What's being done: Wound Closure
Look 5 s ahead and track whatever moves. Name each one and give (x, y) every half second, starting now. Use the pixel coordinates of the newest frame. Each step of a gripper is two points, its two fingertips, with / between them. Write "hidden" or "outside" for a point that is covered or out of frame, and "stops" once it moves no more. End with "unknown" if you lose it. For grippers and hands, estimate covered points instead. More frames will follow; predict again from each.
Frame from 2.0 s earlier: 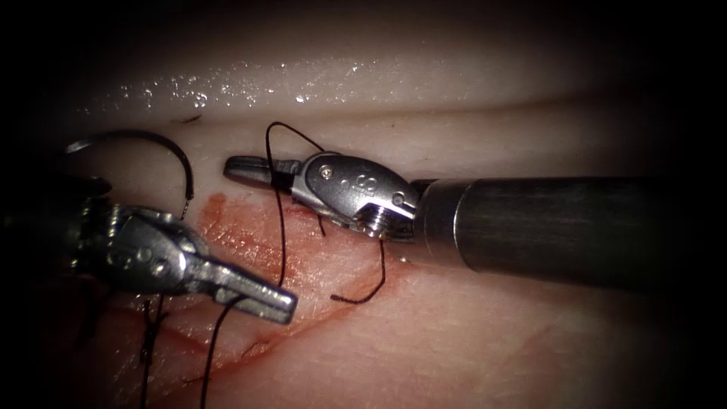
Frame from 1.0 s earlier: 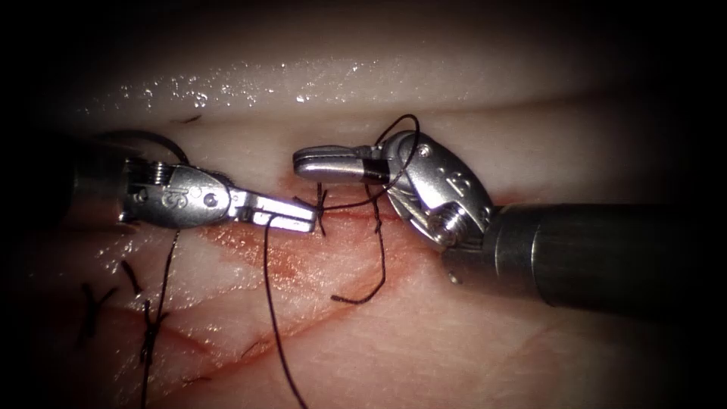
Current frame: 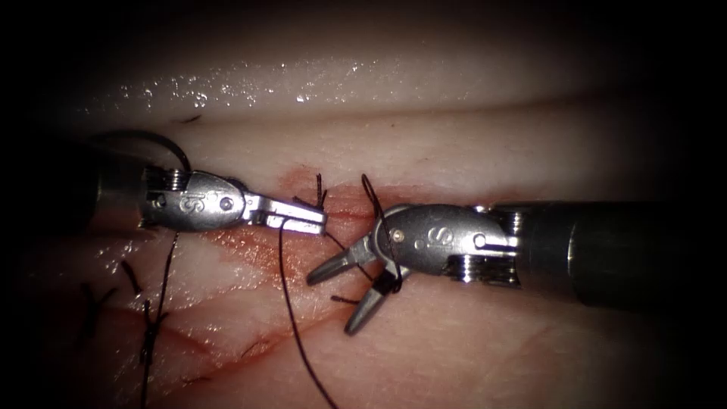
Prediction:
long black suture thread: (312, 250) (310, 250) (309, 255) (310, 268) (338, 324) (351, 326) (362, 321) (362, 316) (337, 308) (303, 289) (290, 252)
short black thread piece: (356, 299) (355, 299) (355, 277) (356, 224) (365, 190) (388, 167) (386, 134) (384, 134) (392, 137) stops
left gripper: (325, 218)/(323, 232) (322, 227)/(319, 240) (321, 241)/(318, 254) (321, 268)/(318, 282) (351, 365)/(348, 381) outside outside outside outside (360, 182)/(358, 204) (378, 131)/(376, 153)
right gripper: (308, 281)/(348, 333) (314, 276)/(347, 330) (315, 268)/(338, 313) (320, 242)/(330, 264) (342, 218)/(346, 228) (363, 174)/(366, 185) (358, 135)/(360, 146) (350, 105)/(351, 142) (365, 109)/(364, 167) (376, 92)/(361, 157) (297, 145)/(287, 177)

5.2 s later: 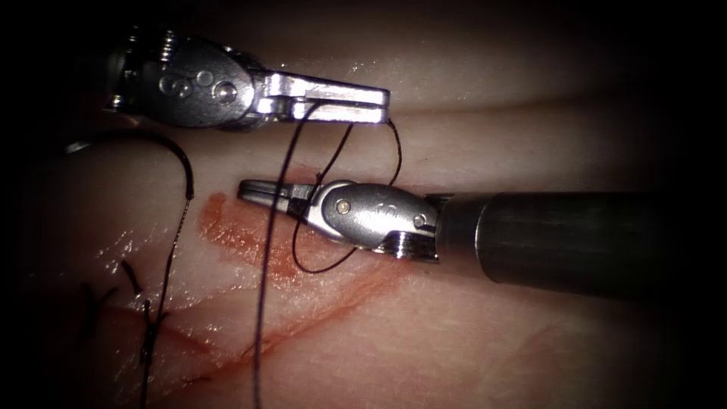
long black suture thread: (290, 233) (282, 218) (301, 240) (321, 262) (340, 277) (354, 285) (358, 286) (351, 266) (336, 232) (321, 198) (308, 184)
short black thread piece: (395, 136) (395, 136) (395, 136) (395, 136) (395, 136) (394, 136) (394, 136) (392, 150) (389, 173) (385, 196) (383, 213)
left gripper: (390, 97)/(387, 118) (362, 77)/(360, 95) (351, 119)/(349, 135) (340, 161)/(338, 175) (353, 194)/(352, 208) (373, 213)/(372, 226) (377, 216)/(376, 230) outside outside outside outside
right gripper: (241, 184)/(239, 194) (257, 227)/(256, 239) (303, 185)/(301, 196) (349, 142)/(346, 153) (386, 113)/(365, 143) (401, 103)/(363, 150) (394, 109)/(357, 153) (387, 127)/(357, 163) (381, 153)/(361, 178) (375, 179)/(365, 193) (372, 197)/(366, 206)

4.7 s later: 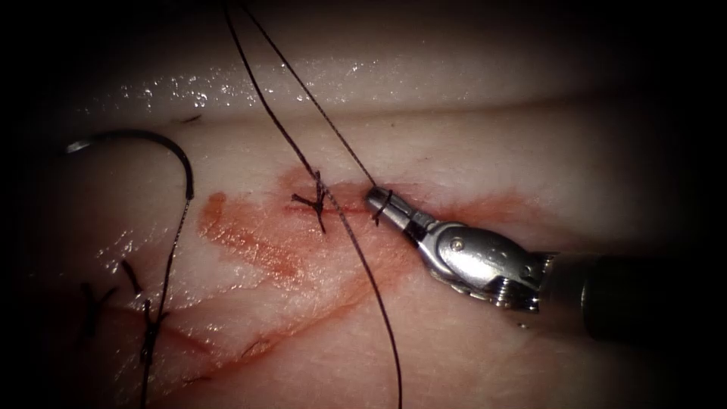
long black suture thread: (315, 184) (304, 184) (293, 185) (283, 185) (293, 191) (241, 199) (223, 196) (220, 195) (208, 195) (176, 199) (534, 332)
short black thread piece: (384, 206) (382, 217) (380, 229) (378, 241) (389, 256) (396, 264) stops
left gripper: outside outside outside outside outside outside outside outside outside (262, 56)/(266, 84) (553, 347)/(553, 368)
right gripper: (373, 190)/(367, 199) (371, 202)/(366, 211) (370, 215)/(365, 224) (369, 227)/(363, 236) (389, 222)/(363, 270) (374, 175)/(343, 239) (353, 157)/(323, 217) (333, 139)/(303, 195) (295, 165)/(291, 174) (370, 152)/(342, 210) (562, 127)/(530, 186)

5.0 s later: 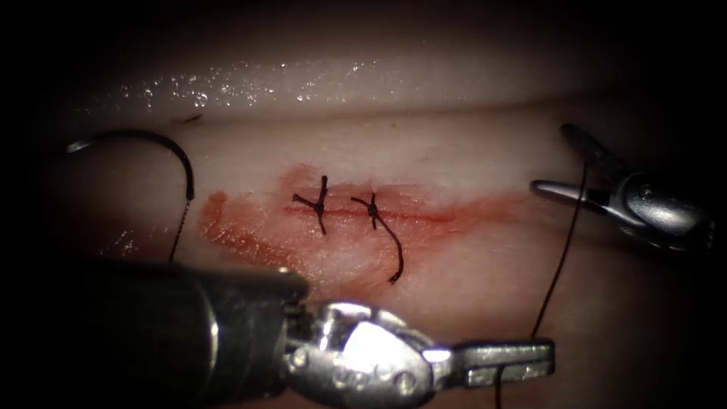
long black suture thread: (534, 332) (511, 341) (497, 343) (484, 345) stops
short black thread piece: (400, 262) (400, 262) (400, 262) (400, 262) (400, 262) (404, 264) (403, 264) (405, 264) (406, 257) (387, 248) (373, 247)
left gripper: (553, 347)/(553, 368) (511, 369)/(510, 383) (437, 349)/(429, 393) (364, 329)/(347, 404) (372, 264)/(367, 324) (397, 243)/(395, 287) (412, 255)/(407, 298) (421, 251)/(415, 295) (418, 252)/(416, 270) (394, 242)/(393, 255) (384, 242)/(383, 256)
right gripper: (562, 127)/(530, 186) (579, 123)/(549, 181) (589, 117)/(560, 177) (599, 112)/(570, 174) (541, 121)/(513, 185) (499, 130)/(472, 194) (490, 135)/(464, 198) (485, 140)/(459, 202) (481, 144)/(457, 207) (438, 163)/(419, 230) (384, 188)/(376, 254)

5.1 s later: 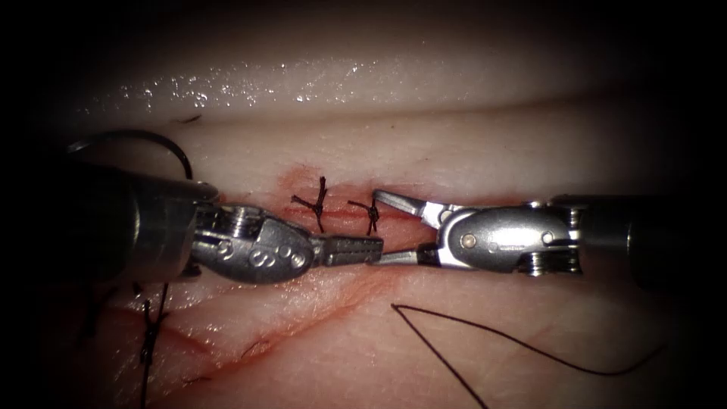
short black thread piece: (370, 248) hidden hidden hidden (338, 233) (303, 99) hidden (344, 110) stops
left gripper: (383, 243)/(382, 257) (382, 243)/(381, 257) (383, 244)/(382, 258) (379, 259)/(377, 272) (354, 236)/(354, 250) (320, 95)/(321, 107) (362, 77)/(362, 86) (360, 115)/(368, 158) (303, 119)/(311, 174) (281, 95)/(289, 152) (181, 78)/(173, 139)
right gripper: (374, 193)/(367, 259) (327, 183)/(330, 249) (314, 185)/(319, 248) (321, 186)/(319, 249) (361, 178)/(350, 241) (461, 151)/(441, 218) (461, 155)/(438, 212) (458, 161)/(436, 217) (456, 163)/(435, 218) (456, 165)/(435, 219) (467, 157)/(443, 219)

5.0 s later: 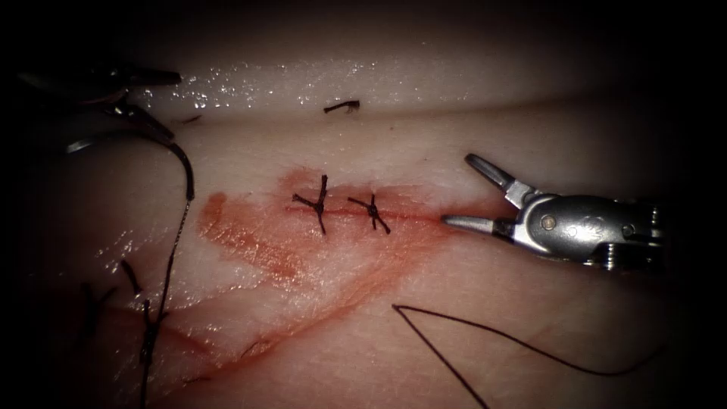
curved suture needle: (143, 143) (143, 143) (154, 146) (231, 121) (383, 110) (409, 144) (436, 177) (454, 203) (446, 220) stops
long black suture thread: (478, 345) (478, 345) (472, 343) (452, 333) (468, 328) (480, 336) (493, 345) (500, 350) (498, 344) stops
left gripper: (181, 78)/(173, 139) (148, 107)/(136, 164) (161, 132)/(156, 149) (230, 101)/(227, 118) (377, 84)/(379, 108) (407, 117)/(407, 142) (438, 150)/(435, 175) (460, 176)/(456, 200) (461, 195)/(456, 218) stops
right gripper: (467, 157)/(443, 219) (458, 159)/(433, 222) (456, 160)/(431, 224) (473, 161)/(449, 224) (493, 162)/(474, 211) (479, 162)/(465, 202) (466, 162)/(455, 194) (462, 160)/(450, 193) (474, 134)/(440, 209) (466, 134)/(429, 203) (452, 163)/(433, 200)

